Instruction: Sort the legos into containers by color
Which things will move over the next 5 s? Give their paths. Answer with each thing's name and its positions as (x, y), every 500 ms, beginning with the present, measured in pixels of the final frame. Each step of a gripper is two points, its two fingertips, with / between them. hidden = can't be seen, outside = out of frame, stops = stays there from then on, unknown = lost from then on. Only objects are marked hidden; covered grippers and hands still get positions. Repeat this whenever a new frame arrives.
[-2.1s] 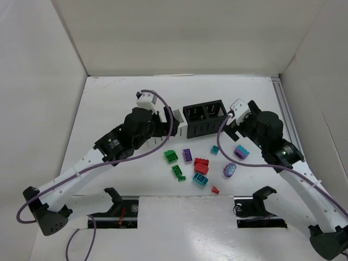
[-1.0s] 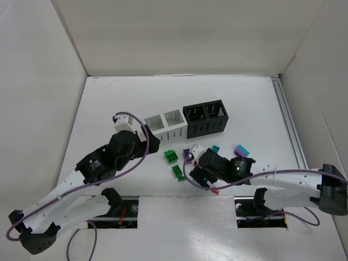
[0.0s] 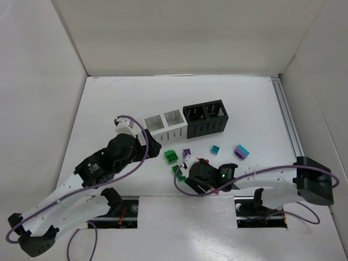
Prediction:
robot's left gripper: (141, 148)/(160, 145) (141, 148)/(160, 145) (146, 143)/(165, 141) (156, 144)/(175, 145) (156, 144)/(175, 145) (153, 149)/(172, 149) (152, 149)/(171, 148) (150, 150)/(169, 148) (150, 149)/(169, 148) (157, 150)/(176, 149) (164, 149)/(183, 149)
robot's right gripper: (197, 187)/(206, 175) (194, 177)/(197, 171) (215, 113)/(221, 109) (213, 112)/(221, 104) (214, 129)/(227, 119) (206, 158)/(220, 155) (207, 152)/(221, 153) (213, 148)/(219, 149) (214, 137)/(221, 135) (214, 107)/(221, 104) (212, 111)/(225, 104)

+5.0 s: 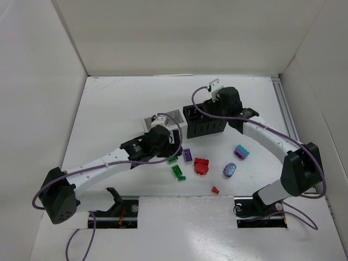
flat purple brick: (188, 156) hidden (188, 156) hidden (190, 157) (190, 157) hidden hidden hidden (195, 118) (195, 118)
robot's left gripper: (163, 149)/(182, 149) (174, 155)/(194, 155) (182, 152)/(201, 150) (182, 156)/(196, 154) (187, 154)/(194, 153) (191, 149)/(196, 148) (194, 111)/(200, 110) (192, 111)/(197, 111) (184, 110)/(202, 110) (174, 121)/(194, 123) (167, 135)/(187, 135)
robot's right gripper: (212, 111)/(224, 104) (224, 121)/(241, 112) (234, 135)/(252, 127) (239, 139)/(258, 131) (241, 141)/(260, 134) (244, 143)/(264, 136) (237, 151)/(255, 143) (230, 161)/(246, 153) (223, 167)/(239, 162) (222, 172)/(236, 170) (223, 166)/(233, 164)

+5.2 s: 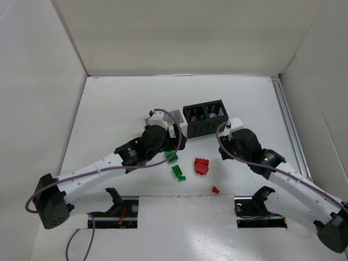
long teal brick: hidden (243, 150) (243, 150) hidden hidden hidden hidden hidden hidden (202, 136) (196, 137)
chunky purple brick: hidden (240, 153) (240, 153) hidden hidden hidden hidden hidden hidden (207, 139) (202, 139)
robot's left gripper: (167, 138)/(186, 138) (160, 143)/(179, 141) (157, 144)/(177, 142) (158, 142)/(178, 141) (161, 143)/(181, 144) (160, 141)/(179, 142) (159, 141)/(179, 142) (160, 141)/(179, 142) (163, 137)/(182, 138) (186, 135)/(198, 143) (192, 138)/(199, 143)
robot's right gripper: (219, 149)/(230, 145) (197, 113)/(206, 106) (192, 115)/(204, 105) (220, 141)/(236, 134) (228, 163)/(246, 163) (228, 155)/(245, 159) (232, 149)/(246, 154) (234, 148)/(247, 151) (226, 135)/(237, 127) (200, 148)/(202, 131) (195, 146)/(196, 130)

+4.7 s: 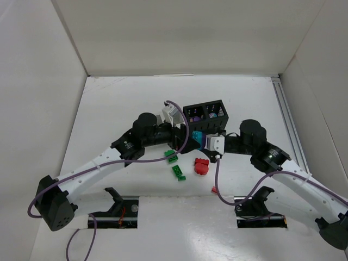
long teal brick: (197, 139) (195, 136) (184, 127) (171, 123) (164, 122) (169, 116) (196, 102) (218, 101) (214, 111) (212, 114) (212, 114)
chunky purple brick: (203, 141) (201, 138) hidden hidden hidden (196, 117) stops
robot's left gripper: (189, 136)/(200, 144) (194, 139)/(198, 141) (189, 134)/(193, 136) (167, 128)/(173, 128) (162, 128)/(167, 128) (165, 123)/(171, 123) (194, 107)/(199, 108) (216, 104)/(221, 105) (210, 105)/(225, 109) (174, 117)/(194, 121) (159, 146)/(178, 146)
robot's right gripper: (197, 148)/(198, 131) (195, 146)/(195, 129) (197, 140)/(199, 124) (208, 124)/(213, 109) (195, 116)/(199, 102) (199, 110)/(206, 92) (254, 117)/(274, 107) (263, 128)/(285, 119) (257, 132)/(277, 121) (221, 162)/(227, 143) (211, 196)/(214, 180)

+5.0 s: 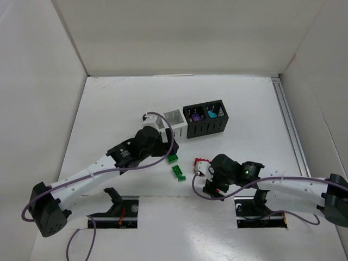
small red piece: (215, 190) hidden hidden hidden hidden hidden (175, 123) (175, 123) hidden hidden hidden
robot's left gripper: (159, 146)/(178, 146) (157, 147)/(176, 146) (156, 147)/(175, 145) (151, 153)/(169, 150) (149, 157)/(168, 153) (156, 163)/(175, 161) (166, 169)/(183, 167) (175, 171)/(181, 170) (179, 158)/(184, 157) (176, 117)/(182, 116) (168, 116)/(177, 115)
robot's right gripper: (211, 196)/(214, 180) (213, 192)/(217, 184) (215, 186)/(217, 183) (187, 132)/(188, 129) (174, 118)/(177, 110) (178, 123)/(186, 106) (216, 132)/(230, 117) (229, 133)/(245, 119) (233, 136)/(249, 122) (230, 142)/(244, 126) (225, 145)/(237, 128)

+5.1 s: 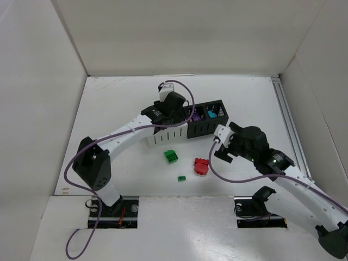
chunky green brick: (171, 157) (171, 157) (171, 157) (171, 157) (171, 157) (171, 157) (171, 157) (171, 157) (171, 157) (172, 160) (172, 164)
robot's left gripper: (168, 117)/(179, 115) (156, 122)/(177, 119) (143, 146)/(162, 141) (142, 148)/(161, 142) (141, 150)/(160, 143) (146, 154)/(165, 148) (152, 155)/(170, 150) (157, 158)/(174, 154) (163, 155)/(178, 150) (167, 157)/(175, 154) (170, 134)/(179, 131)
robot's right gripper: (218, 150)/(227, 131) (192, 176)/(190, 157) (184, 182)/(181, 169) (178, 180)/(176, 174) (176, 170)/(175, 167) (174, 115)/(174, 111) (174, 124)/(175, 109) (193, 124)/(199, 106) (204, 131)/(211, 113) (208, 131)/(216, 113) (217, 134)/(228, 117)

